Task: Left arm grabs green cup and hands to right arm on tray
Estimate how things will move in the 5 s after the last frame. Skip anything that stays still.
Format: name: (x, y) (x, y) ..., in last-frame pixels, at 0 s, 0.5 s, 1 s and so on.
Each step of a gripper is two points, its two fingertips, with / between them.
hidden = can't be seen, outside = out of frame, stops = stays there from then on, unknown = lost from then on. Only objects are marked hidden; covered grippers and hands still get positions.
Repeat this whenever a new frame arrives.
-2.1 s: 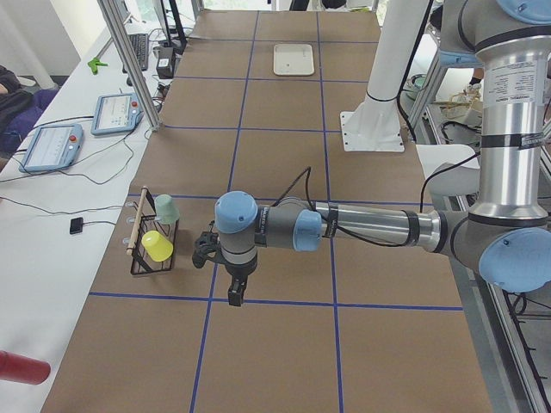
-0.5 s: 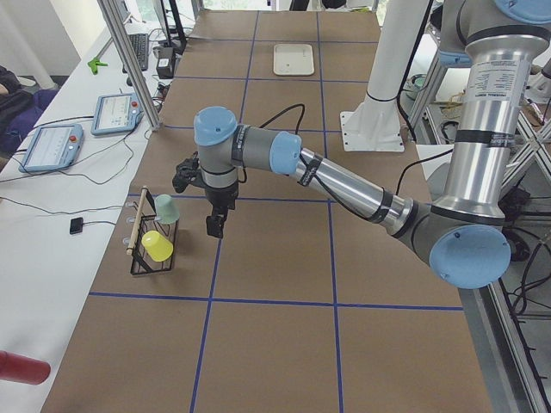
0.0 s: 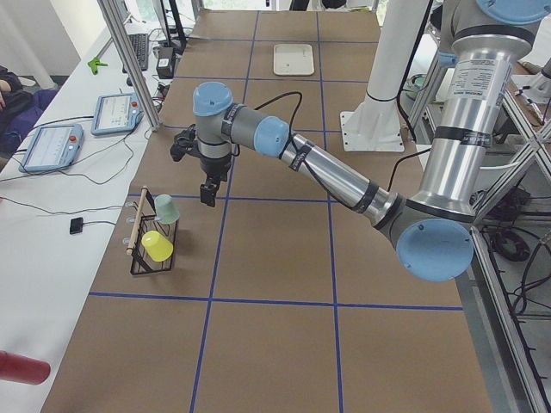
robot's left gripper: (212, 206)/(224, 183) (201, 201)/(206, 179) (184, 202)/(185, 181) (180, 203)/(180, 183) (171, 203)/(172, 184) (173, 206)/(174, 188) (172, 210)/(175, 193) (169, 212)/(171, 195) (165, 211)/(167, 194) stops

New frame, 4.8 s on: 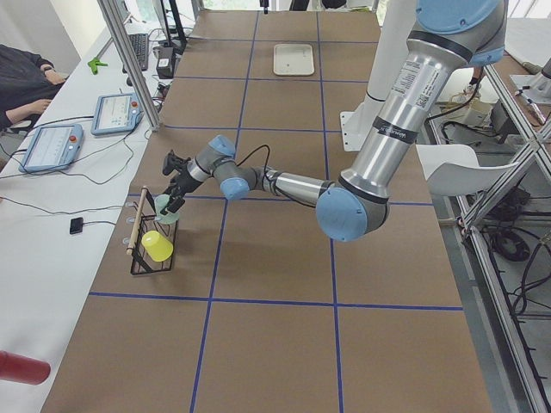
pale green cup: (167, 209) (167, 209) (164, 203) (160, 197) (156, 187) (152, 170) (157, 159) (162, 153) hidden hidden hidden
robot's left gripper: (163, 213)/(165, 197) (161, 212)/(163, 199) (154, 209)/(156, 197) (148, 200)/(151, 188) (152, 191)/(155, 178) (145, 171)/(148, 157) (153, 162)/(152, 146) (183, 149)/(178, 133) (216, 122)/(207, 107) (249, 99)/(237, 87) (260, 81)/(247, 72)
robot's right gripper: (267, 16)/(263, 10) (267, 16)/(263, 10) (267, 16)/(263, 10) (267, 16)/(263, 10) (267, 16)/(263, 10) (266, 16)/(261, 9) (254, 17)/(252, 10) (244, 25)/(245, 23) (240, 34)/(244, 37) (249, 42)/(251, 48) (264, 43)/(262, 52)

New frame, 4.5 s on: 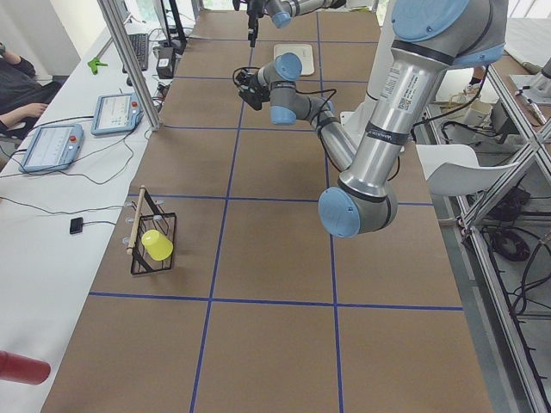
robot's left gripper: (250, 97)/(239, 86) (260, 81)/(247, 71) (266, 70)/(252, 62) (270, 64)/(255, 59) (271, 63)/(255, 61) (273, 58)/(257, 57) (274, 58)/(259, 56) (277, 59)/(262, 58) stops
robot's right gripper: (250, 42)/(252, 48) (264, 43)/(262, 52) (270, 44)/(266, 55) (271, 42)/(266, 54) (271, 41)/(266, 54) (272, 43)/(266, 55) (272, 44)/(267, 56) stops

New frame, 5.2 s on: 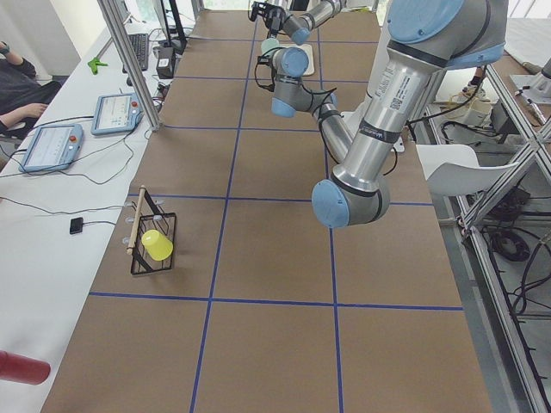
pale green cup: (270, 49) (271, 48) (271, 48) (270, 49) (270, 50) (269, 52) (269, 55) (265, 57) (251, 55) (242, 52) (238, 49)
robot's left gripper: (279, 61)/(264, 60) (279, 61)/(264, 59) (279, 60)/(264, 59) (279, 61)/(264, 60) (279, 62)/(263, 60) (280, 62)/(263, 60) (283, 61)/(261, 59) (280, 69)/(259, 66) (276, 79)/(254, 74) (264, 86)/(244, 75) (251, 93)/(236, 73)
robot's right gripper: (270, 48)/(266, 59) (269, 52)/(265, 63) (269, 56)/(266, 65) (269, 60)/(268, 64) (269, 61)/(268, 62) (269, 60)/(269, 61) (269, 61)/(268, 61) (263, 59)/(263, 59) (252, 57)/(252, 57) (237, 46)/(237, 47) (233, 41)/(233, 41)

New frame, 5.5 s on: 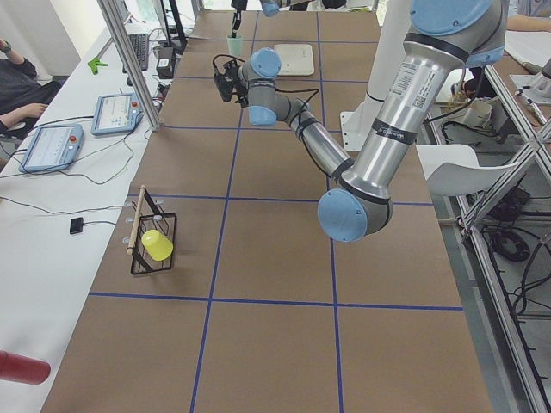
pale green cup: (234, 46) (254, 39) (274, 33) (286, 40) (293, 47) stops
robot's left gripper: (236, 102)/(226, 78) (224, 111)/(216, 87) (224, 124)/(217, 99) (225, 129)/(218, 105) (223, 134)/(216, 109) (220, 162)/(218, 137) (221, 170)/(220, 145) (224, 189)/(225, 164) (241, 227)/(244, 202) (269, 271)/(275, 243) (267, 293)/(278, 265)
robot's right gripper: (234, 39)/(234, 39) (251, 33)/(250, 33) (275, 26)/(275, 26) (287, 38)/(287, 38) (290, 42)/(290, 42) (292, 45)/(292, 44) (293, 47)/(291, 44) (293, 42)/(288, 36) (288, 33)/(284, 27) (280, 16)/(276, 9) (275, 9)/(271, 1)

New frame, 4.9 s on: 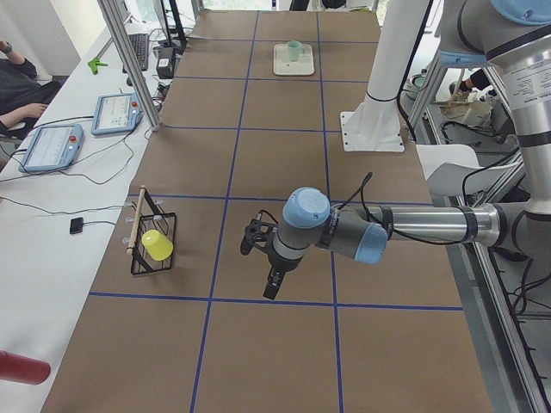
robot's left gripper: (269, 293)/(279, 265) (250, 289)/(263, 261) (244, 285)/(257, 257) (257, 303)/(267, 274) (258, 293)/(266, 262) (258, 291)/(265, 261) (258, 290)/(265, 260) (255, 288)/(262, 258) (254, 288)/(261, 258) (247, 284)/(256, 254) (242, 280)/(251, 250)

